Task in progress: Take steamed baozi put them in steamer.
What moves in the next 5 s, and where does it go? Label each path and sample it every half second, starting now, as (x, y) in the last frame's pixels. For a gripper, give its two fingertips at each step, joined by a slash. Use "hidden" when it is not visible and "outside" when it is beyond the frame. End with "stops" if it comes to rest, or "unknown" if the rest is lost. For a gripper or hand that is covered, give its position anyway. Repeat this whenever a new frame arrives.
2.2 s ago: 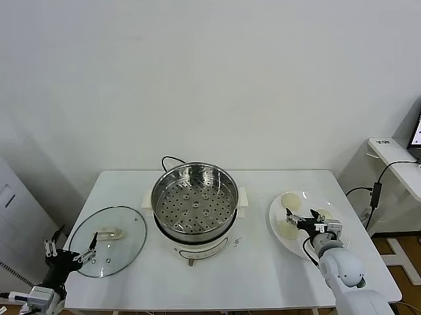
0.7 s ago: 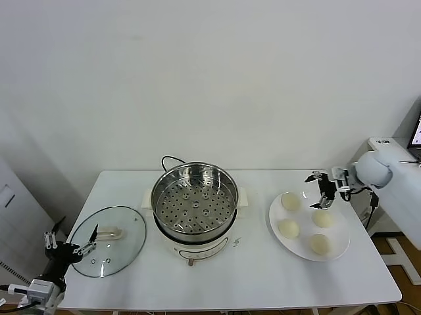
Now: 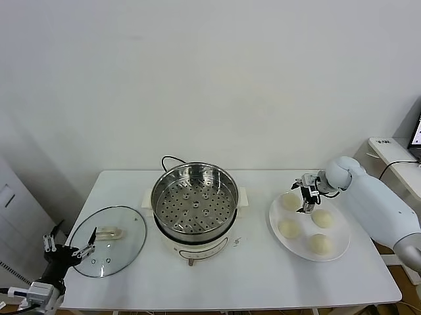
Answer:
white baozi: (291, 201) (291, 201) (286, 190) (253, 168) (217, 165) (210, 174) (202, 183) (198, 189) stops
robot's left gripper: (65, 221)/(96, 228) (65, 221)/(96, 228) (60, 218)/(92, 225) (49, 218)/(83, 224) (44, 219)/(79, 223) (42, 218)/(77, 223) (43, 217)/(78, 222) (43, 216)/(78, 221) (43, 216)/(78, 221) (48, 217)/(82, 223) (49, 218)/(83, 224)
robot's right gripper: (293, 190)/(296, 211) (294, 196)/(296, 211) (288, 182)/(289, 190) (234, 151)/(240, 159) (197, 172)/(206, 178) (193, 184)/(203, 188) (189, 182)/(205, 189) (199, 154)/(215, 172) (262, 171)/(270, 192) (287, 206)/(294, 228) (287, 217)/(293, 239)

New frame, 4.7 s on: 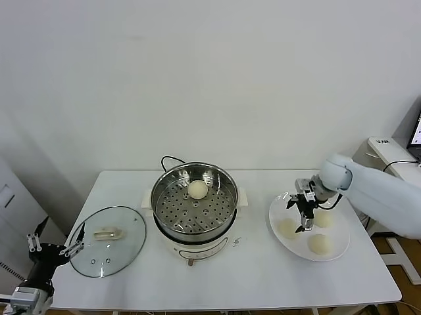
white baozi: (289, 228) (288, 226) (285, 212) (257, 182) (211, 182) (181, 202) (173, 206) stops
robot's left gripper: (50, 217)/(84, 223) (47, 219)/(82, 225) (43, 218)/(78, 224) (42, 217)/(77, 223) (41, 217)/(76, 223) (43, 219)/(78, 224) (44, 218)/(80, 224) (45, 216)/(80, 221) (48, 215)/(83, 222) (55, 215)/(88, 222) (53, 217)/(87, 224)
robot's right gripper: (288, 211)/(295, 234) (286, 219)/(291, 236) (285, 212)/(287, 218) (247, 164)/(248, 171) (198, 185)/(198, 193) (178, 198)/(177, 209) (178, 183)/(176, 206) (239, 158)/(241, 181) (297, 198)/(305, 221) (315, 225)/(324, 249) (316, 234)/(323, 251)

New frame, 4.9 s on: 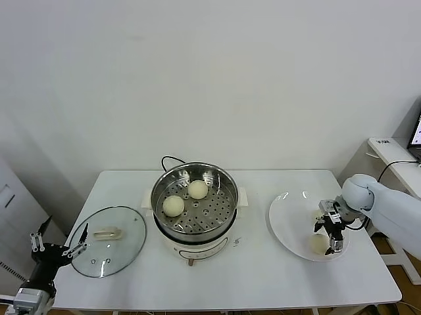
white baozi: (320, 244) (319, 240) (272, 221) (225, 201) (202, 213) (200, 222) stops
robot's left gripper: (53, 217)/(87, 224) (52, 216)/(86, 223) (48, 215)/(83, 222) (44, 216)/(80, 222) (42, 218)/(78, 222) (44, 218)/(80, 223) (45, 217)/(81, 222) (49, 216)/(85, 222) (55, 218)/(89, 224) (52, 221)/(87, 227) (50, 221)/(85, 227)
robot's right gripper: (316, 232)/(324, 253) (316, 230)/(319, 238) (270, 171)/(274, 179) (209, 181)/(217, 186) (196, 215)/(206, 216) (189, 222)/(209, 223) (201, 186)/(225, 198) (279, 168)/(291, 189) (319, 197)/(327, 219) (322, 206)/(328, 227) (322, 210)/(326, 227)

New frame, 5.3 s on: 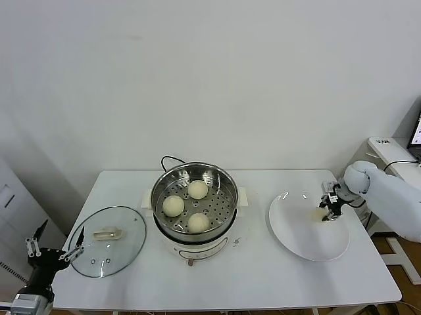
white baozi: (320, 214) (280, 170) (226, 166) (215, 192) (217, 201) stops
robot's left gripper: (48, 221)/(83, 227) (46, 218)/(82, 224) (46, 219)/(82, 224) (45, 220)/(81, 225) (46, 220)/(82, 225) (48, 219)/(84, 224) (56, 216)/(91, 222) (56, 221)/(90, 227) (58, 224)/(89, 234) (84, 227)/(101, 243) (103, 221)/(111, 238)
robot's right gripper: (320, 208)/(322, 217) (274, 163)/(274, 171) (217, 165)/(217, 174) (217, 195)/(217, 204) (219, 193)/(219, 210) (220, 157)/(215, 179) (254, 119)/(236, 131) (296, 160)/(276, 162) (325, 209)/(302, 208) (343, 237)/(317, 234) (356, 249)/(328, 245)

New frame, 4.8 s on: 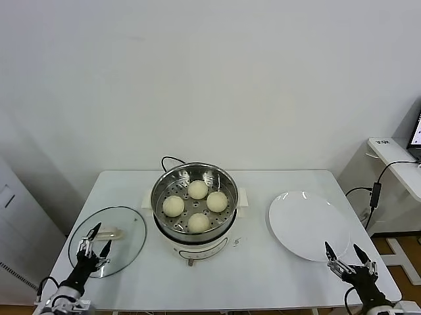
glass lid with cream handle: (108, 242) (108, 242) (108, 241) (105, 237) (88, 217) (119, 199) (164, 194) (193, 195) stops
robot's left gripper: (101, 225)/(112, 241) (101, 217)/(107, 234) (102, 214)/(106, 228) (104, 215)/(106, 219) (83, 199)/(84, 200) (113, 172)/(114, 174) (164, 167)/(164, 168) (194, 171)/(194, 173) (194, 174)/(194, 175) (190, 174)/(190, 177) (180, 174)/(186, 188)
robot's right gripper: (353, 246)/(325, 242) (360, 252)/(332, 248) (362, 255)/(333, 251) (360, 255)/(331, 251) (350, 249)/(322, 247) (348, 252)/(320, 251) (354, 259)/(326, 257) (356, 261)/(327, 260) (357, 263)/(329, 262) (356, 262)/(327, 260) (347, 255)/(319, 255)

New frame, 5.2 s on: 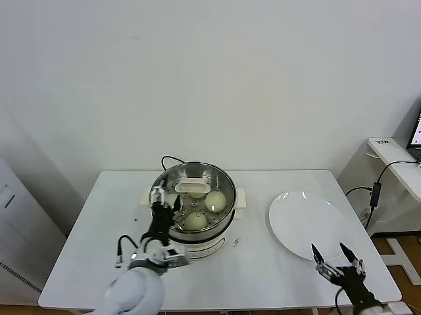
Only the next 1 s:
robot's left gripper: (168, 176)/(180, 194) (113, 182)/(138, 196) (87, 201)/(118, 208)
robot's right gripper: (340, 246)/(313, 246) (326, 216)/(300, 216) (318, 212)/(292, 212)

